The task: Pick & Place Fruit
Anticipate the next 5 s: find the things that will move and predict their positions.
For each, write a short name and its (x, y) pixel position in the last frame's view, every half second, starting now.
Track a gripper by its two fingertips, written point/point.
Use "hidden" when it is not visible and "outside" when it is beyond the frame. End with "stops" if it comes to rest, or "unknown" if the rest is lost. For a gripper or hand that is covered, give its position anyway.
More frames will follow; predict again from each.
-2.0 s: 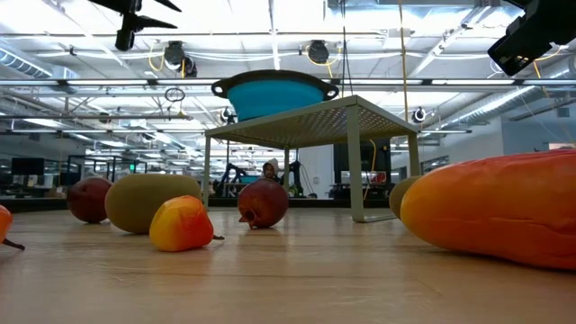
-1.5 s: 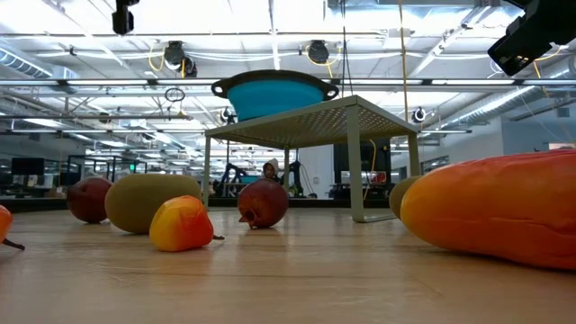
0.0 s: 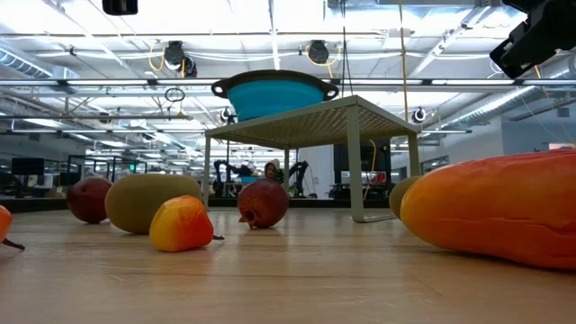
robot's left gripper: outside outside outside (139, 26)/(139, 26) (136, 53)/(136, 53) (142, 53)/(142, 53) (180, 37)/(180, 37) (166, 72)/(166, 72) (162, 75)/(165, 68) (165, 93)/(175, 50) (169, 109)/(169, 66)
robot's right gripper: (505, 62)/(505, 62) (504, 60)/(504, 60) (510, 28)/(510, 28) (518, 8)/(518, 8) (505, 18)/(505, 18) (493, 39)/(493, 39) (488, 52)/(488, 52) stops

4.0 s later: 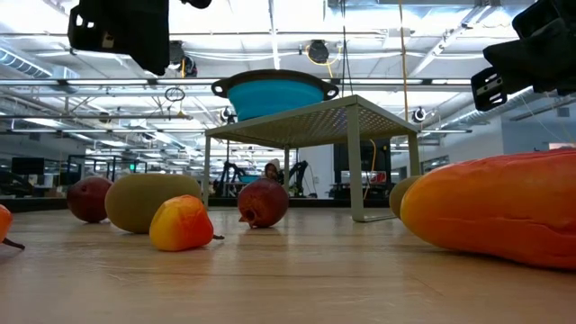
brown kiwi: (153, 203) (153, 203) (153, 203) (153, 203) (153, 203) (153, 203) (153, 203) (153, 203) (152, 203) (152, 202) (153, 139)
robot's left gripper: (162, 75)/(165, 68) (165, 93)/(175, 50) (169, 109)/(169, 66) (163, 154)/(160, 138) (165, 153)/(161, 144) (153, 175)/(148, 172) (155, 197)/(150, 198) (158, 204)/(148, 211) (164, 220)/(149, 233) (163, 224)/(155, 231) (156, 164)/(155, 158)

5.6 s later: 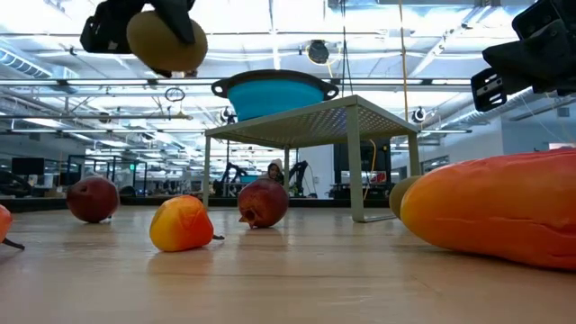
brown kiwi: (167, 41) (174, 27) (192, 20) (215, 27) (239, 29) (258, 8) (260, 4) (260, 12) (271, 40) hidden hidden
robot's left gripper: (173, 70)/(190, 44) (172, 57)/(203, 30) (186, 50)/(216, 20) (231, 54)/(247, 28) (244, 60)/(254, 45) (267, 20)/(278, 7) (262, 17)/(274, 6) (261, 25)/(273, 15) (274, 62)/(286, 54) (279, 88)/(291, 82) (269, 104)/(281, 99)

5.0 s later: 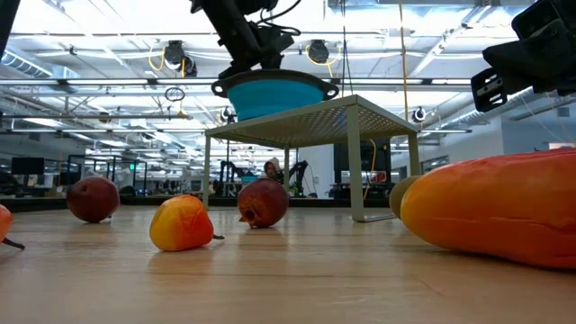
robot's left gripper: (269, 104)/(281, 99) (263, 107)/(275, 103) (262, 108)/(274, 104) (261, 108)/(275, 104) (265, 104)/(281, 99) (261, 74)/(277, 66) (256, 37)/(270, 19) (257, 19)/outside (261, 5)/outside outside outside
robot's right gripper: (487, 55)/(487, 55) (487, 55)/(487, 55) (487, 55)/(487, 55) (487, 55)/(487, 55) (487, 55)/(487, 55) (487, 55)/(487, 55) (487, 55)/(487, 55) (487, 54)/(487, 54) (487, 53)/(487, 53) (487, 39)/(487, 39) (493, 15)/(493, 15)

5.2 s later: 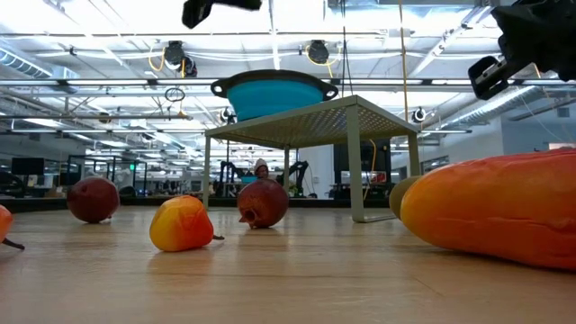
robot's left gripper: (258, 6)/(259, 3) (200, 13)/(200, 10) (164, 24)/(163, 21) (148, 34)/(147, 31) (141, 34)/(141, 31) (140, 34)/(139, 31) (139, 16)/(137, 13) (138, 14)/(136, 10) (134, 23)/(132, 20) stops
robot's right gripper: (494, 14)/(494, 14) (476, 5)/(476, 5) outside outside outside outside outside outside outside outside outside

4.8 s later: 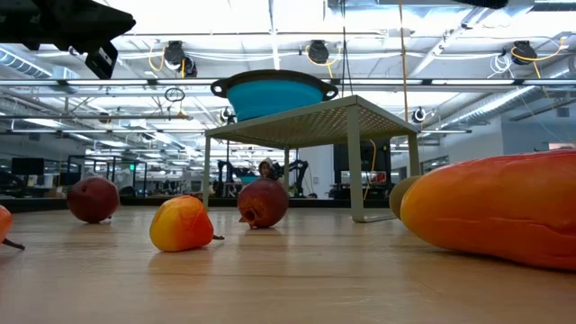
robot's right gripper: outside outside outside outside outside/(494, 1) outside outside outside outside outside outside

